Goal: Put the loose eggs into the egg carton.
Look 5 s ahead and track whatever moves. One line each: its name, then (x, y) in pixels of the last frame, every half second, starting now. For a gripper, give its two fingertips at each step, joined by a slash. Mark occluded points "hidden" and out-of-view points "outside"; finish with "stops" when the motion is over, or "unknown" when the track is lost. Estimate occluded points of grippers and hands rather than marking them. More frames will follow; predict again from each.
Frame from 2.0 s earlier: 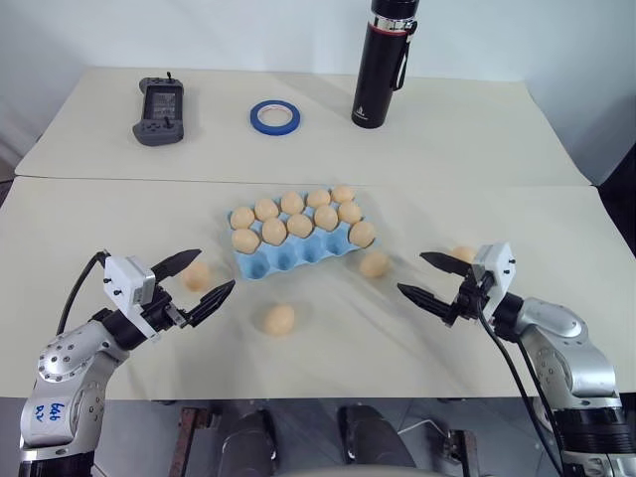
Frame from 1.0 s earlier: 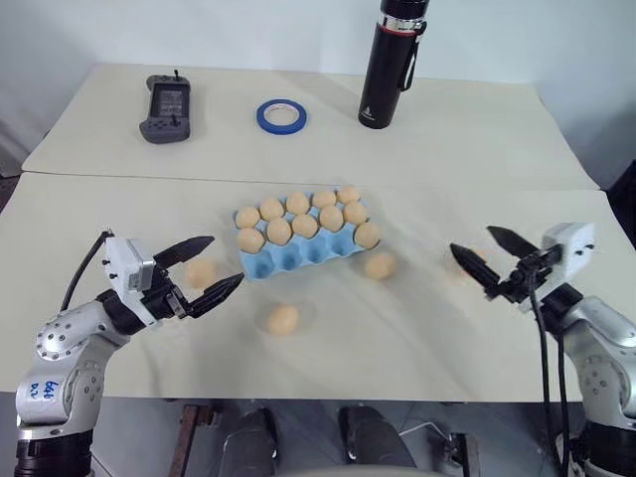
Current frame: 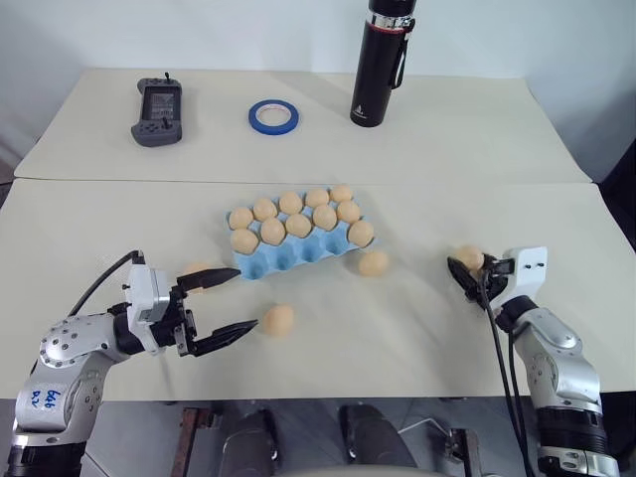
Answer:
brown egg: (467, 260) (440, 224) (360, 226) (333, 240) (337, 241) (335, 241) (335, 241) (336, 242) (336, 241) (335, 240) (327, 240)
brown egg: (373, 263) (371, 262) (373, 263) (371, 263) (377, 265) (373, 264) (374, 265) (375, 267) (383, 246) (325, 222) (300, 245)
left gripper: (240, 271)/(258, 321) (235, 269)/(255, 318) (219, 264)/(241, 311) (217, 264)/(241, 310) (205, 270)/(229, 318) (193, 283)/(216, 331) (189, 293)/(212, 342) (205, 294)/(230, 341) (194, 295)/(221, 341) (187, 285)/(217, 329) (186, 284)/(216, 329)
right gripper: (480, 253)/(447, 257) (454, 221)/(420, 225) (373, 221)/(344, 230) (344, 215)/(317, 240) (375, 228)/(350, 259) (448, 271)/(426, 305) (422, 258)/(399, 289) (376, 244)/(350, 272) (378, 233)/(359, 251) (319, 208)/(299, 229) (303, 223)/(277, 258)

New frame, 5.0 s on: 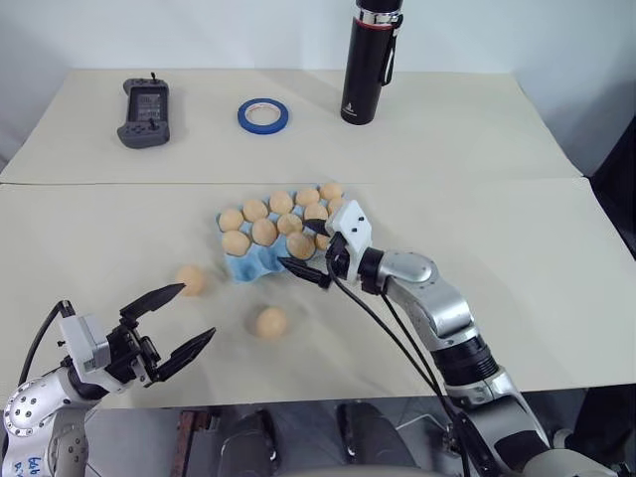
brown egg: (327, 240) (330, 240) (328, 240) (329, 241) (333, 241) (337, 241) (340, 241) stops
brown egg: (300, 245) (304, 246) (302, 247) (303, 247) (307, 247) (311, 247) (314, 247) stops
brown egg: (271, 323) (273, 323) (271, 324) (272, 324) (276, 322) (279, 314) (282, 279) (285, 244) (292, 238) (289, 253) (289, 257)
brown egg: (190, 280) (192, 279) (189, 281) (190, 280) (196, 278) (201, 277) (205, 275) stops
left gripper: (186, 284)/(216, 329) (188, 288)/(217, 333) (187, 305)/(210, 351) (202, 307)/(225, 352) (240, 297)/(270, 336) (263, 290)/(296, 321) (265, 264)/(298, 284) (268, 238)/(300, 246) (273, 227)/(305, 239) (248, 226)/(287, 250) (200, 252)/(240, 278)
right gripper: (303, 223)/(277, 258) (322, 219)/(301, 258) (372, 259)/(362, 302) (390, 278)/(386, 324) (392, 281)/(388, 326) (396, 282)/(391, 326) (401, 272)/(395, 315) (407, 262)/(398, 303) (409, 248)/(398, 290) (405, 244)/(395, 288) (401, 244)/(393, 286)

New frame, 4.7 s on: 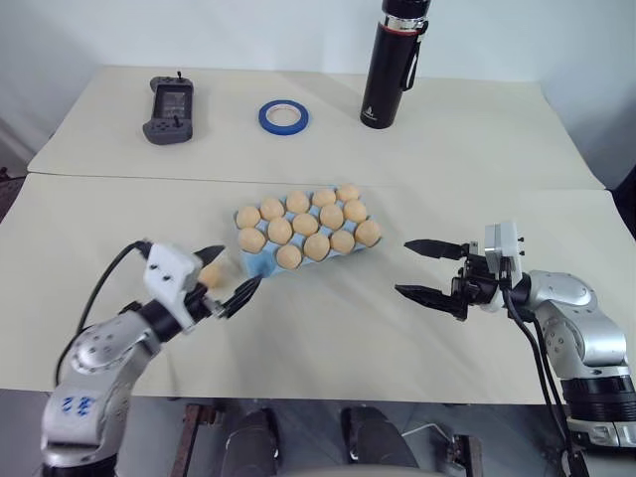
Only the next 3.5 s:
brown egg: (208, 274) (208, 274) (207, 274) (216, 270) (236, 260) (260, 254) (261, 262) (261, 262)
left gripper: (225, 246)/(262, 275) (183, 256)/(225, 280) (170, 264)/(211, 283) (194, 261)/(228, 274) (224, 251)/(253, 263) (247, 240)/(276, 261) (228, 242)/(259, 274) (198, 245)/(231, 278)

